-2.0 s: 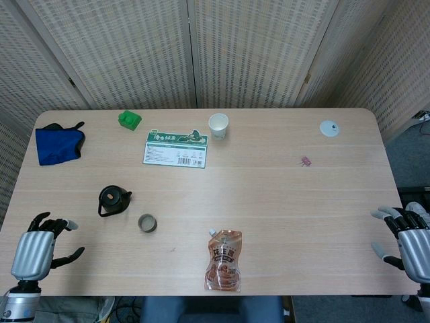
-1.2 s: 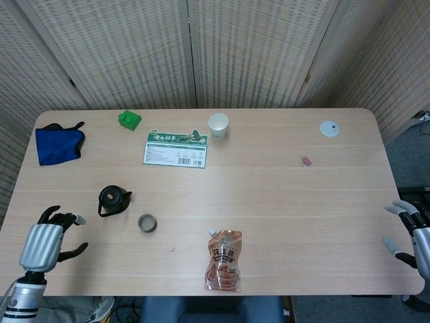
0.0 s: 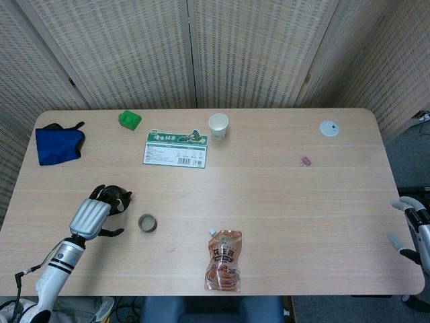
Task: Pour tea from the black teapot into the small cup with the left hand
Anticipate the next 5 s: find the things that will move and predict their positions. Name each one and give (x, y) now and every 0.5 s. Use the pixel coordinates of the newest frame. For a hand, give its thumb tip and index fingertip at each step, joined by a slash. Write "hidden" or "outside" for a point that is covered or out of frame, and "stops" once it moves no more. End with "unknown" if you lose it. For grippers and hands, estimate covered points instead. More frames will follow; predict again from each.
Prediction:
black teapot: (114, 200) (114, 200) (114, 200) (113, 200) (110, 199) (108, 199) (108, 199) (107, 199) (105, 200) stops
left hand: (124, 229)/(122, 210) (126, 228)/(119, 209) (128, 226)/(122, 207) (129, 228)/(122, 209) (118, 230)/(111, 211) (114, 230)/(107, 210) (112, 228)/(104, 208) (112, 228)/(104, 208) (112, 228)/(105, 209) (111, 229)/(103, 211) (109, 233)/(101, 213)

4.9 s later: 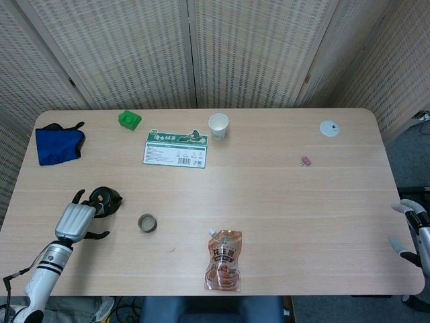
black teapot: (105, 202) (105, 203) (105, 205) (105, 206) (104, 211) (103, 216) (98, 224) (88, 215) (89, 212) (93, 214) (106, 217)
left hand: (109, 232)/(101, 213) (108, 235)/(99, 215) (110, 238)/(98, 218) (112, 241)/(97, 221) (113, 242)/(97, 225) (117, 229)/(97, 223) (113, 214)/(91, 220) (105, 211)/(79, 213) (106, 208)/(81, 210) (111, 211)/(85, 212) (122, 216)/(99, 215)
right hand: (390, 238)/(392, 206) (389, 238)/(391, 207) (390, 238)/(392, 207) (390, 238)/(392, 207) (392, 238)/(394, 208) (393, 237)/(396, 206) (393, 236)/(396, 206) (393, 236)/(396, 205) (396, 236)/(399, 205) (399, 234)/(404, 201) (400, 233)/(405, 200)

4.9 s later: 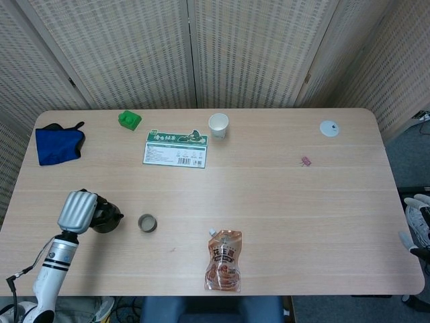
black teapot: (104, 217) (115, 216) (112, 213) (115, 212) (118, 212) (121, 212) (119, 211) (118, 210) (116, 208) (113, 205) (113, 205)
left hand: (120, 215)/(96, 215) (130, 219)/(110, 217) (130, 217)/(112, 217) (133, 217)/(116, 217) (137, 217)/(120, 218) (139, 218)/(123, 218) (138, 217)/(122, 217) (138, 216)/(122, 217) (137, 215)/(121, 216) (134, 214)/(119, 214) (133, 213)/(119, 213)
right hand: (400, 232)/(404, 200) (401, 235)/(406, 202) (402, 236)/(408, 203) (404, 237)/(410, 204) stops

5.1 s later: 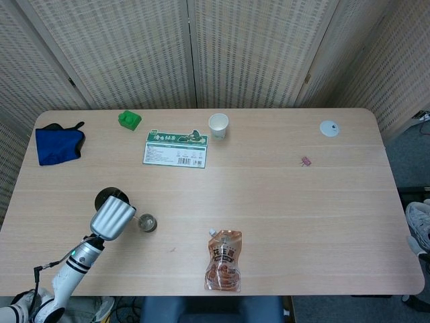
black teapot: (113, 205) (113, 205) (116, 207) (124, 212) (130, 211) (122, 206) (114, 205) (111, 205) (111, 206) stops
left hand: (133, 213)/(119, 213) (134, 213)/(119, 213) (136, 215)/(121, 215) (137, 214)/(123, 218) (134, 207)/(117, 213) (129, 197)/(109, 203) (126, 195)/(104, 201) (125, 195)/(103, 201) (125, 198)/(104, 202) (124, 203)/(107, 203) (122, 207)/(113, 192)

